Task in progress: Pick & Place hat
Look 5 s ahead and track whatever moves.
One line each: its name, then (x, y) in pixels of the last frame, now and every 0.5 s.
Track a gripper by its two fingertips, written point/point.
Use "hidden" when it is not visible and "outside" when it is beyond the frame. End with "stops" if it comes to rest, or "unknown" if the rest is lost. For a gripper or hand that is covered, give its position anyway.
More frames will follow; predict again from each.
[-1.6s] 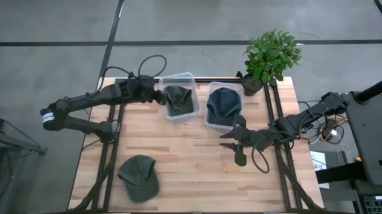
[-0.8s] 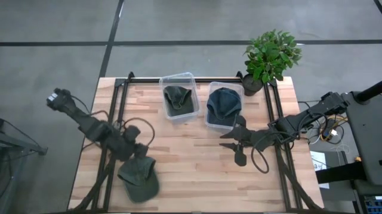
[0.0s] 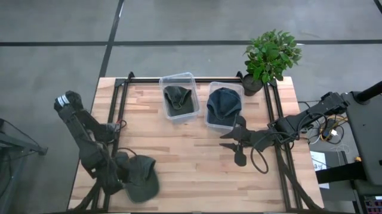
dark green baseball cap: (139, 178) (139, 178) (139, 178) (141, 178) (144, 177) (143, 177) (148, 177) (152, 165) (155, 151) (158, 136) (157, 128)
robot's left gripper: (125, 179)/(130, 180) (118, 186)/(123, 188) (118, 187)/(123, 188) (126, 183)/(131, 184) (127, 182)/(132, 184) (127, 181)/(132, 182) (134, 178)/(136, 178) (139, 175)/(139, 175) (140, 162)/(140, 162) (147, 141)/(147, 141) (144, 136)/(144, 136)

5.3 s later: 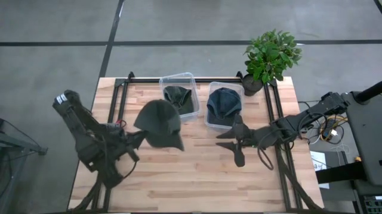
dark green baseball cap: (159, 124) (175, 108) (176, 102) (177, 95) (177, 95) (175, 95) (178, 92) (175, 85) (176, 88) (176, 91) (177, 93)
robot's left gripper: (147, 131)/(147, 131) (160, 114)/(160, 114) (164, 108)/(164, 108) (162, 104)/(162, 104) (162, 104)/(162, 104) (161, 104)/(163, 105) (156, 101)/(161, 105) (151, 110)/(156, 114) (151, 115)/(156, 119) stops
robot's right gripper: (216, 143)/(217, 138) (214, 139)/(215, 134) (211, 127)/(212, 119) (202, 116)/(206, 107) (191, 106)/(196, 99) (192, 98)/(192, 98) (194, 92)/(194, 92) (187, 87)/(187, 87) (187, 87)/(187, 87) (186, 91)/(187, 91) (185, 94)/(188, 92)

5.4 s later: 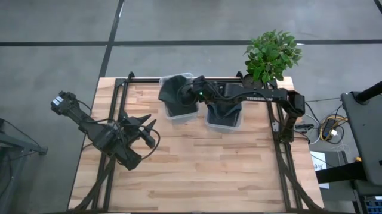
robot's left gripper: (151, 115)/(156, 119) (151, 115)/(156, 119) (151, 116)/(156, 121) (151, 117)/(156, 121) (164, 134)/(167, 138) (170, 125)/(171, 130) (148, 121)/(147, 126) (149, 123)/(149, 128) (146, 119)/(146, 125) (149, 123)/(149, 128) (149, 123)/(149, 128)
robot's right gripper: (188, 93)/(191, 92) (191, 90)/(193, 89) (197, 112)/(197, 112) (225, 123)/(225, 123) (236, 142)/(236, 142) (242, 144)/(242, 144) (254, 146)/(254, 146) (247, 143)/(247, 143) (253, 143)/(253, 143) (247, 141)/(247, 141) (246, 142)/(246, 142)

